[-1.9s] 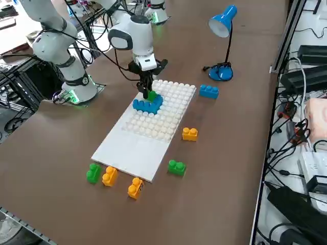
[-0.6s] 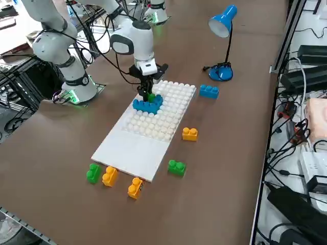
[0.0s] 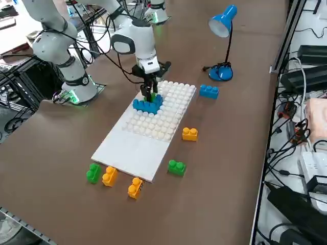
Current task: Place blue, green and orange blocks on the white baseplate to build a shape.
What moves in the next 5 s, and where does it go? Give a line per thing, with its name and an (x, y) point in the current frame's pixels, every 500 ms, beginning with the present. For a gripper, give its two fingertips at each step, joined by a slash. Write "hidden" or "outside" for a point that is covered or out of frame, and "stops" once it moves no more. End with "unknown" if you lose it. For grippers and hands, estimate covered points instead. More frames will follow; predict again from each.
orange block: (190, 134) (190, 134) (190, 134) (190, 134) (190, 134) (190, 134) (190, 134) (190, 135) (191, 131) (194, 117) (187, 104)
gripper: (150, 101)/(156, 93) (149, 86)/(157, 76) (162, 96)/(170, 85) (183, 121)/(190, 109) (182, 137)/(188, 123) (183, 138)/(188, 125) (186, 140)/(191, 128) (188, 140)/(191, 131) (191, 137)/(192, 132) (194, 121)/(195, 116) (189, 90)/(187, 85)

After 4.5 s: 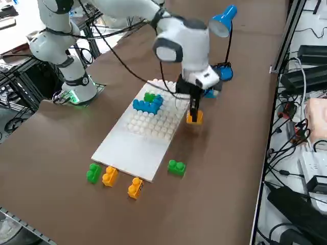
orange block: (194, 117) (187, 104) (180, 91) (173, 82) (168, 86) (164, 89) (162, 91) stops
gripper: (194, 121)/(195, 116) (189, 90)/(187, 85) (181, 85)/(177, 81) (177, 81)/(172, 79) (173, 86)/(168, 84) (168, 90)/(163, 88) (165, 91)/(160, 90) (166, 92)/(160, 91) (165, 93)/(160, 92) (166, 94)/(160, 93) (166, 95)/(160, 94)

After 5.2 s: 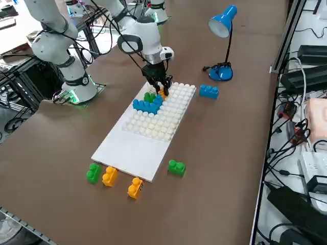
gripper: (166, 95)/(160, 94) (170, 95)/(159, 93) (174, 81)/(161, 77) (190, 78)/(179, 72) (205, 85)/(200, 75) (210, 87)/(214, 75) (211, 90)/(218, 79) (209, 94)/(216, 84) (208, 96)/(214, 87) (208, 96)/(212, 91) (211, 93)/(214, 89)

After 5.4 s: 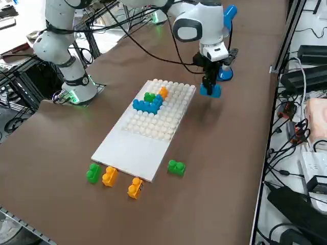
blue three-stud block: (211, 90) (197, 93) (184, 96) (171, 99) (171, 99) (170, 100) (170, 100) stops
gripper: (210, 94)/(213, 90) (191, 103)/(194, 98) (178, 101)/(180, 96) (172, 102)/(174, 98) (171, 103)/(173, 98) (170, 104)/(172, 99) (170, 104)/(172, 99) (170, 105)/(173, 100) (170, 106)/(173, 101) stops

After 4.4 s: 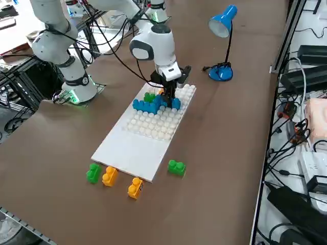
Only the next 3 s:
gripper: (170, 106)/(173, 102) (170, 107)/(173, 102) (170, 109)/(175, 100) (173, 103)/(179, 92) (174, 84)/(181, 72) (161, 63)/(172, 51) (148, 35)/(162, 23)

